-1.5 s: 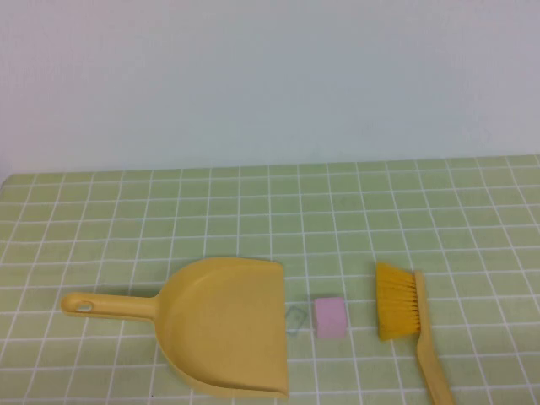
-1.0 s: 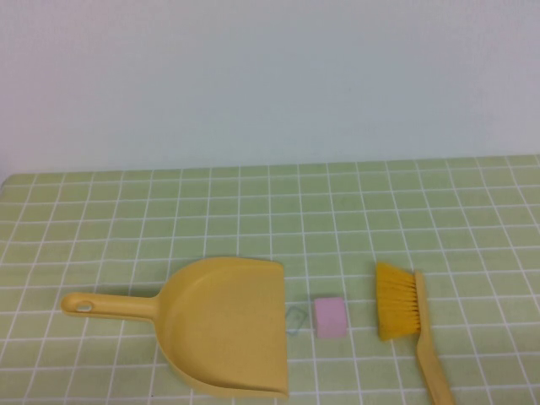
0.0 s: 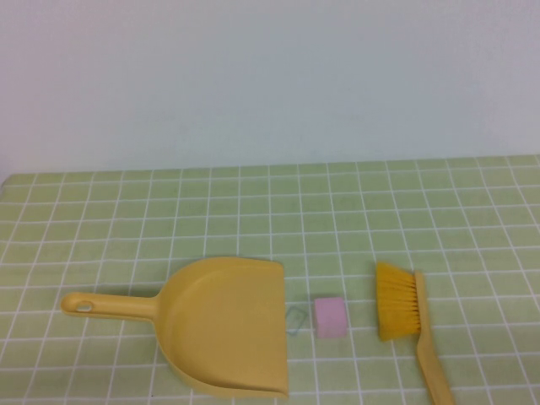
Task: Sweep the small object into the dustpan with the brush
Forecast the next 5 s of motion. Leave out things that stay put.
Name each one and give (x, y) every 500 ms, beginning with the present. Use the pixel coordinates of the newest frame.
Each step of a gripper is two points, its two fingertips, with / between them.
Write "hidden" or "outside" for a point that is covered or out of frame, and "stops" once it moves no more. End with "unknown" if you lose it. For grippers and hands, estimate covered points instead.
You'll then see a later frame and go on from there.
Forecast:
yellow hand brush: (414, 327) (414, 327) (414, 327) (414, 327) (414, 327) (414, 327) (414, 327) (414, 327) (414, 327) (410, 323) (383, 298)
robot's left gripper: outside outside outside outside outside outside outside outside outside outside (12, 363)/(12, 363)
robot's right gripper: outside outside outside outside outside (529, 363)/(529, 363) outside outside/(455, 394) outside/(459, 400) outside (461, 377)/(474, 367)

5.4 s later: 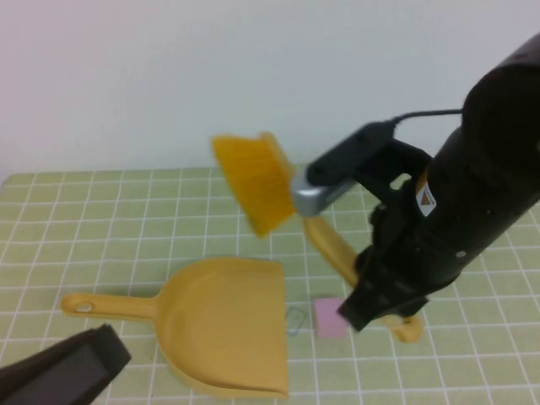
yellow hand brush: (295, 219) (112, 282) (52, 314) (38, 321) (38, 311) (74, 270) (165, 226) (231, 266) (257, 284) (255, 284) (261, 261)
robot's left gripper: (102, 337)/(116, 329) (108, 323)/(122, 303) (102, 316)/(114, 300) (100, 305)/(105, 298) (102, 308)/(107, 302) (128, 293)/(135, 287) (201, 251)/(203, 244) (295, 335)/(299, 333) stops
robot's right gripper: (367, 304)/(380, 291) outside/(239, 381) outside outside/(175, 396) outside (164, 376)/(203, 321) (363, 303)/(396, 275) outside outside outside outside

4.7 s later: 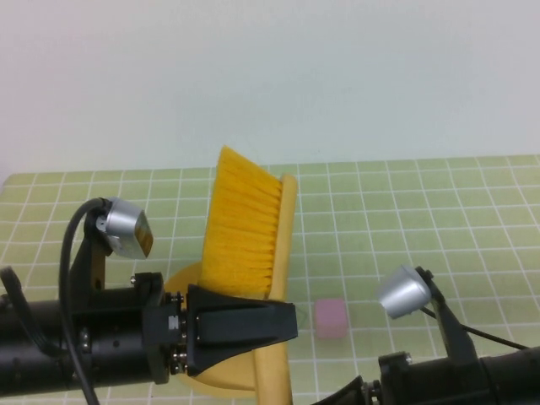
yellow dustpan: (209, 324) (209, 324) (209, 324) (209, 324) (209, 324) (209, 324) (209, 324) (209, 317) (222, 314) (242, 324) (244, 319)
yellow hand brush: (255, 283) (265, 247) (275, 211) (341, 244) (406, 276) (423, 274) (421, 265) (433, 278) (448, 305) (423, 305) (374, 297)
pink cube: (331, 317) hidden hidden hidden (331, 317) (331, 317) (331, 317) (331, 317) (331, 317) (311, 320) (262, 325)
robot's left gripper: (296, 336)/(299, 333) (295, 331)/(298, 327) (290, 300)/(305, 290) (192, 277)/(231, 290) (110, 260)/(142, 291) (109, 280)/(133, 314) (127, 295)/(141, 337) (132, 303)/(144, 343) (139, 322)/(140, 339) (163, 324)/(163, 342) (165, 323)/(166, 341)
robot's right gripper: outside outside (251, 337)/(259, 334) (348, 315)/(357, 314) (443, 381)/(453, 374) (461, 376)/(472, 369) (457, 364)/(468, 356) (461, 355)/(473, 349) (487, 398)/(501, 394) outside/(487, 403) outside

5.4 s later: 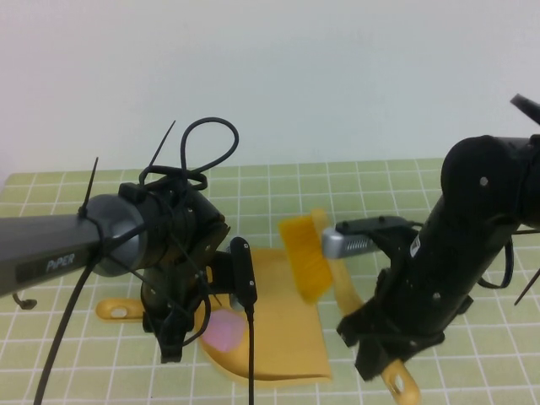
yellow hand brush: (335, 290) (360, 283) (367, 297) (366, 319) (365, 325) (367, 327) (362, 311) (357, 316) stops
pink cube: (223, 330) (229, 320) (231, 316) stops
robot's left gripper: (168, 317)/(169, 335) (178, 303)/(181, 337) (167, 273)/(169, 282) (156, 198)/(156, 198) (107, 202)/(107, 202) (59, 269)/(59, 269) (27, 305)/(27, 305) (28, 305)/(28, 305) (33, 318)/(33, 318) (44, 329)/(44, 329) (45, 332)/(45, 332)
robot's right gripper: (364, 372)/(377, 367) (376, 340)/(390, 337) (373, 384)/(386, 381) outside (383, 399)/(405, 391) (381, 389)/(407, 379) (367, 375)/(392, 368) (377, 388)/(402, 379) (400, 308)/(401, 307) (482, 352)/(482, 352) outside

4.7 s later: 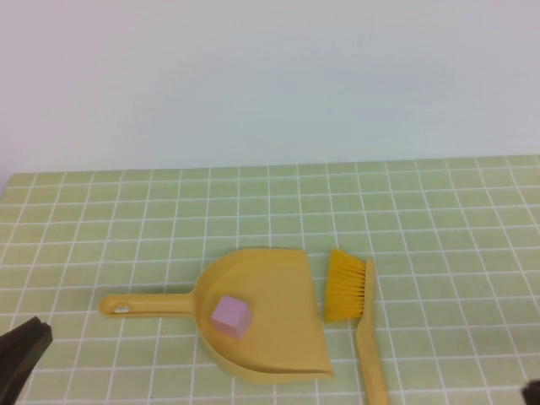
robot's left gripper: (44, 329)/(44, 329) (45, 336)/(45, 336) (59, 360)/(59, 360) (59, 360)/(59, 360) (59, 360)/(59, 360) (59, 360)/(59, 360) (59, 360)/(59, 360) (59, 361)/(59, 361) outside outside outside
robot's right gripper: (530, 396)/(530, 396) outside outside outside outside outside outside outside outside outside outside

